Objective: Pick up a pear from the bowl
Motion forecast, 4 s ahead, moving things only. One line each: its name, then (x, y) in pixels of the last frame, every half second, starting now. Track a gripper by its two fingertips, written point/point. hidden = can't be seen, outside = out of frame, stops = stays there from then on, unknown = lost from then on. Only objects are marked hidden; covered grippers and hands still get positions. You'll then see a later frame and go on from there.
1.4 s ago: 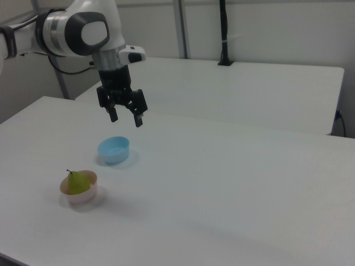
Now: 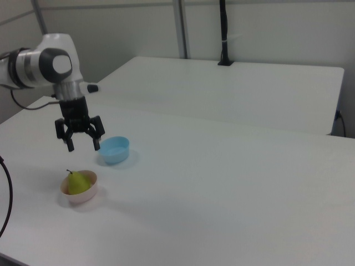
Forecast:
green pear: (79, 184) (79, 184) (77, 183) (79, 171) (81, 157) (104, 164) (134, 176) (146, 180) (147, 180)
gripper: (97, 150)/(74, 151) (91, 167)/(67, 170) (85, 179)/(63, 182) (83, 183)/(66, 185) (86, 164)/(69, 166) (121, 149)/(104, 148) (151, 174)/(134, 173) (157, 178)/(133, 176) (155, 142)/(131, 142)

